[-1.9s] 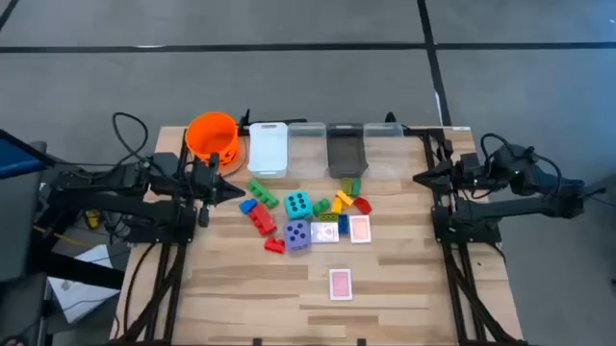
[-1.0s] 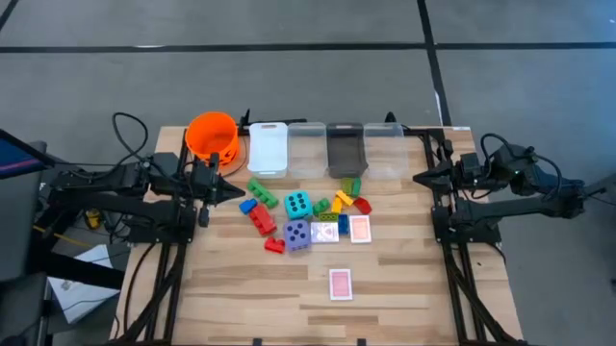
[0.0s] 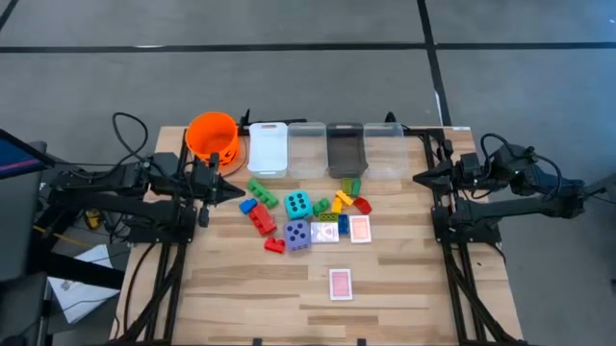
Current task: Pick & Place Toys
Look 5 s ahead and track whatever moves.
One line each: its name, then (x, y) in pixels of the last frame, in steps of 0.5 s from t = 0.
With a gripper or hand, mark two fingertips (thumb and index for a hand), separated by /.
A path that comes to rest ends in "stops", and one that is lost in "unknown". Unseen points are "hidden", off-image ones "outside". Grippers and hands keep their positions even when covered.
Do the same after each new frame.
robot's left gripper: (246, 193)/(246, 193) (246, 193)/(246, 193) (246, 182)/(246, 182) (243, 177)/(243, 177) (260, 184)/(260, 184) (281, 191)/(281, 191) (259, 162)/(259, 162) (255, 161)/(255, 161) (266, 166)/(266, 166) stops
robot's right gripper: (411, 180)/(411, 179) (411, 180)/(411, 179) (411, 180)/(411, 179) (413, 176)/(413, 175) (406, 173)/(405, 172) (373, 172)/(373, 171) (349, 182)/(350, 177) (346, 195)/(347, 184) (335, 211)/(335, 199) (328, 222)/(327, 203) (328, 220)/(326, 201)

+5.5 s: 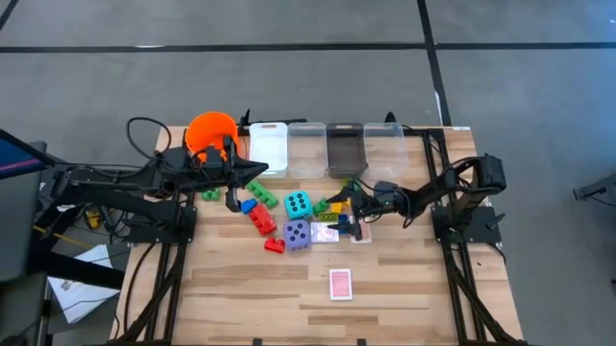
robot's left gripper: (269, 165)/(269, 165) (291, 178)/(292, 183) (303, 209)/(303, 210) (291, 213)/(291, 213) (285, 219)/(285, 219) (278, 231)/(278, 231) (275, 242)/(275, 242) (278, 239)/(278, 239) (278, 238)/(278, 238) (276, 248)/(276, 248) (272, 245)/(272, 245)
robot's right gripper: (326, 225)/(324, 202) (320, 227)/(318, 203) (322, 238)/(318, 214) (322, 243)/(316, 218) (309, 248)/(304, 225) (301, 251)/(297, 229) (301, 249)/(296, 226) (300, 251)/(295, 228) (300, 250)/(294, 226) (300, 249)/(294, 226) (298, 239)/(293, 215)

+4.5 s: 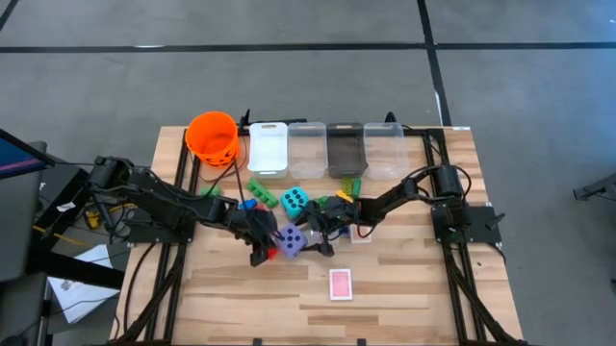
robot's left gripper: (276, 248)/(276, 248) (272, 245)/(272, 245) (273, 229)/(273, 229) (271, 223)/(271, 223) (269, 233)/(269, 233) (271, 246)/(271, 246) (266, 252)/(266, 252) (283, 256)/(283, 256) (281, 256)/(281, 256) (273, 255)/(273, 255) (272, 243)/(272, 243)

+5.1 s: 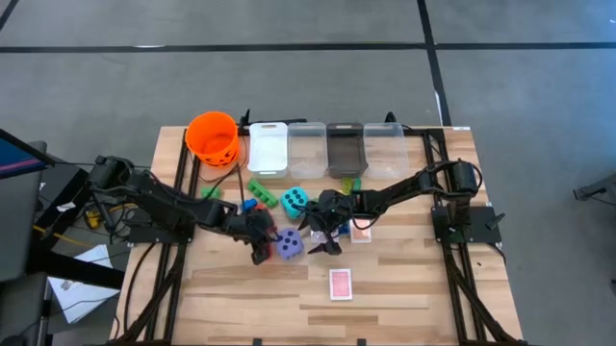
purple foam die: (289, 243) (290, 235) (289, 232) (290, 230) (292, 230) stops
robot's left gripper: (273, 239)/(273, 239) (274, 232)/(274, 232) (274, 227)/(274, 227) (276, 223)/(276, 223) (277, 224)/(277, 224) (278, 224)/(278, 224) (283, 223)/(283, 223) stops
robot's right gripper: (307, 253)/(298, 230) (303, 245)/(296, 222) (303, 245)/(297, 222) (306, 240)/(302, 217) (304, 233)/(302, 209) (328, 238)/(323, 214) (336, 223)/(333, 198) (319, 237)/(312, 213) (313, 233)/(309, 209) (309, 235)/(306, 211) (306, 238)/(303, 214)

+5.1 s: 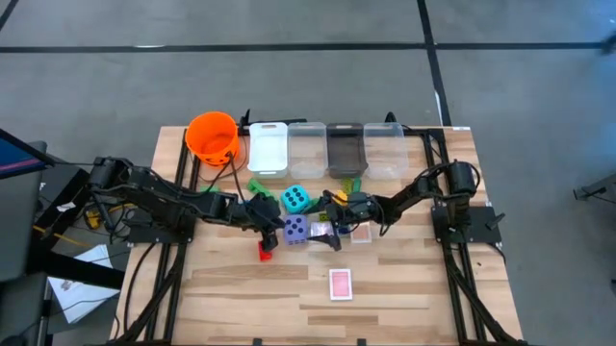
purple foam die: (295, 230) (295, 230) (294, 230) (293, 232) (297, 216) (309, 162) (312, 127) (302, 126) stops
robot's left gripper: (286, 224)/(286, 224) (280, 226)/(280, 226) (282, 230)/(282, 230) (282, 230)/(282, 230) (276, 214)/(276, 214) (262, 187)/(262, 187) (264, 182)/(264, 182) stops
robot's right gripper: (306, 238)/(303, 215) (306, 236)/(304, 213) (298, 241)/(296, 218) (297, 241)/(295, 220) (297, 237)/(294, 216) (314, 153)/(327, 135) (308, 136)/(317, 120) (296, 134)/(304, 117) (300, 134)/(310, 115) stops

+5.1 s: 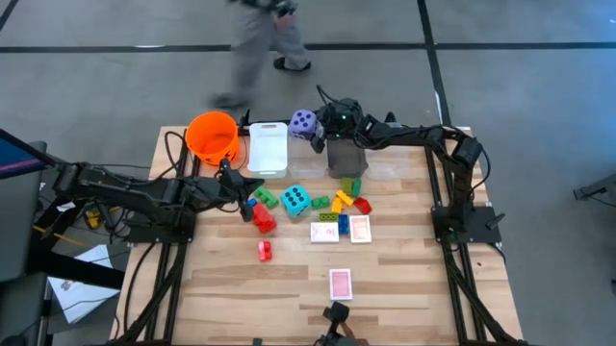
purple foam die: (303, 124) (304, 128) (304, 124) (301, 128) (303, 119) (304, 120) (302, 125) (301, 130) (300, 135) (301, 144) (301, 144)
human hand: (339, 337)/(342, 322) (340, 336)/(344, 321) (339, 338)/(342, 324) (337, 344)/(340, 333) (341, 344)/(346, 332) (340, 344)/(345, 337) outside outside outside outside outside
robot's left gripper: (265, 180)/(265, 180) (265, 180)/(265, 180) (265, 180)/(265, 180) (265, 180)/(265, 180) (265, 180)/(265, 180) (265, 180)/(265, 180) (265, 174)/(265, 174) (282, 138)/(282, 138) (304, 137)/(304, 137) (289, 121)/(289, 121) (266, 150)/(266, 150)
robot's right gripper: (300, 132)/(311, 113) (302, 134)/(312, 116) (301, 131)/(313, 113) (298, 135)/(309, 116) (299, 127)/(312, 109) (300, 127)/(312, 111) (301, 138)/(311, 120) (297, 144)/(306, 124) (296, 143)/(305, 122) (296, 138)/(306, 117) (308, 181)/(316, 160)

